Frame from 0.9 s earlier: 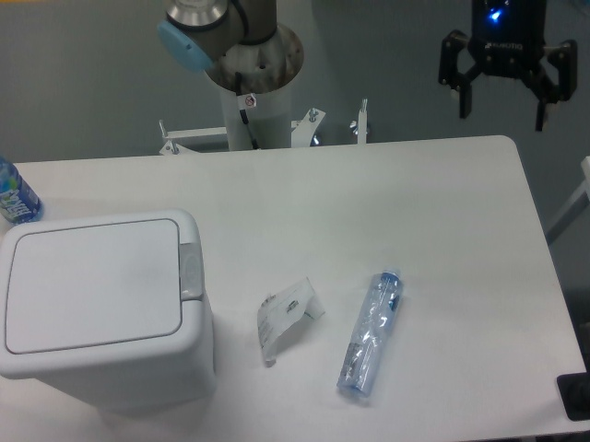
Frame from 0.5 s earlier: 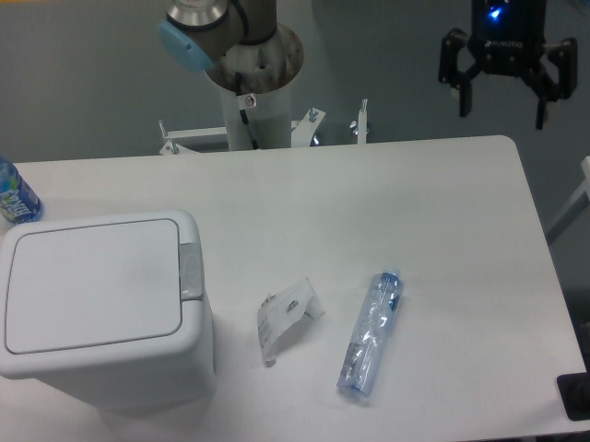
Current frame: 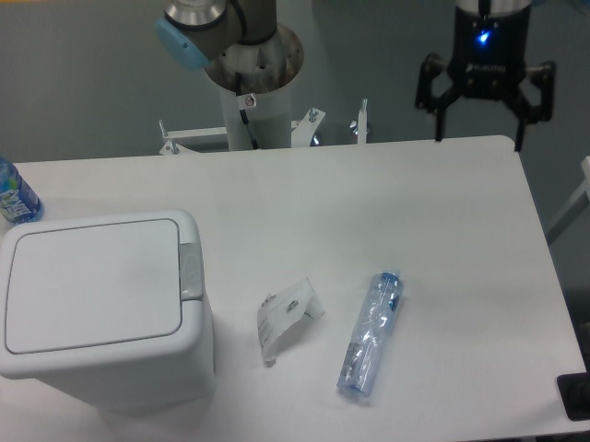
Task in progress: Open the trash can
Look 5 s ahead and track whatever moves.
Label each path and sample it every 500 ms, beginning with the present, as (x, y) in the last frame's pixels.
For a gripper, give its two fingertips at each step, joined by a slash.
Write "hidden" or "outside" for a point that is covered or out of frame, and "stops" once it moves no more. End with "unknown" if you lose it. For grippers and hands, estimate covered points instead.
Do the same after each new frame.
white trash can lid: (94, 285) (94, 285) (94, 285) (94, 285) (94, 285) (94, 285) (94, 285) (86, 282) (47, 268) (13, 278) (13, 278)
gripper: (509, 151)/(435, 143) (404, 220)/(333, 216) (311, 267)/(239, 264) (274, 289)/(199, 282) (273, 293)/(199, 286) (274, 297)/(201, 290) (270, 295)/(199, 289) (270, 295)/(198, 288) (267, 296)/(196, 290) (270, 298)/(196, 291) (451, 248)/(371, 255)

